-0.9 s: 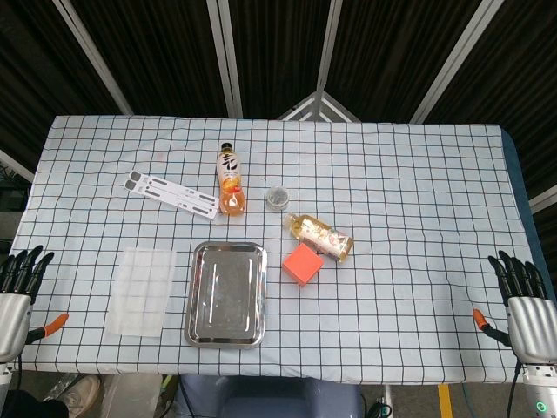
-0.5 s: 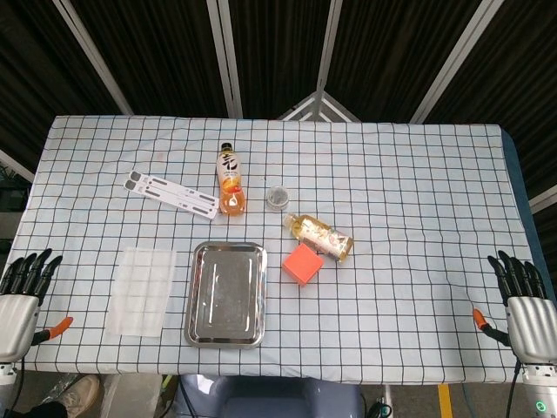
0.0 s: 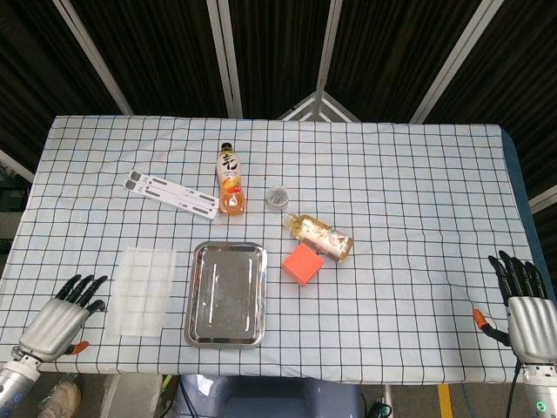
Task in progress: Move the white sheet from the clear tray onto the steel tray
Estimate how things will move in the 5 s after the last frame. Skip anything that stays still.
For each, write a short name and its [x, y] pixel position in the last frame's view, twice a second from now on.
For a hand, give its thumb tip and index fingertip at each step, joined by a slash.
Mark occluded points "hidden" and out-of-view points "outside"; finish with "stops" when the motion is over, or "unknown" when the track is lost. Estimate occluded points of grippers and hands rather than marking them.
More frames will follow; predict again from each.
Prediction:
white translucent paper sheet: [142, 292] [142, 292] [142, 292] [142, 290] [143, 286] [146, 262] [213, 275] [222, 287] [220, 291] stops
left robot hand: [88, 343]/[102, 309] [94, 345]/[112, 319] [102, 339]/[118, 317] [112, 328]/[121, 317] [118, 318]/[120, 314] [128, 261]/[130, 258] [193, 274]/[196, 271] [204, 299]/[206, 296] [206, 311]/[208, 308] [198, 320]/[214, 302] [188, 329]/[218, 294]

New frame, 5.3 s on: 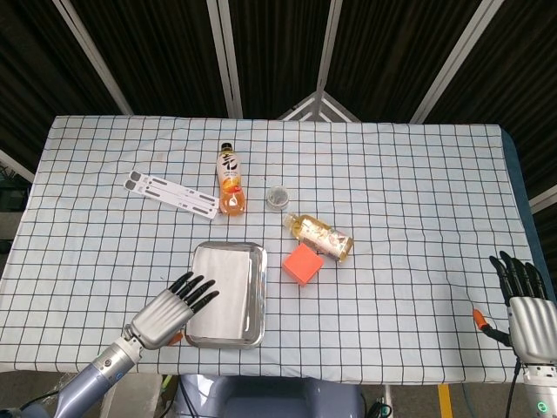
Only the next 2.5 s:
left robot hand: [184, 334]/[218, 293] [179, 330]/[211, 305] [183, 328]/[214, 307] [189, 327]/[219, 306] [192, 327]/[223, 304] [192, 323]/[225, 300]

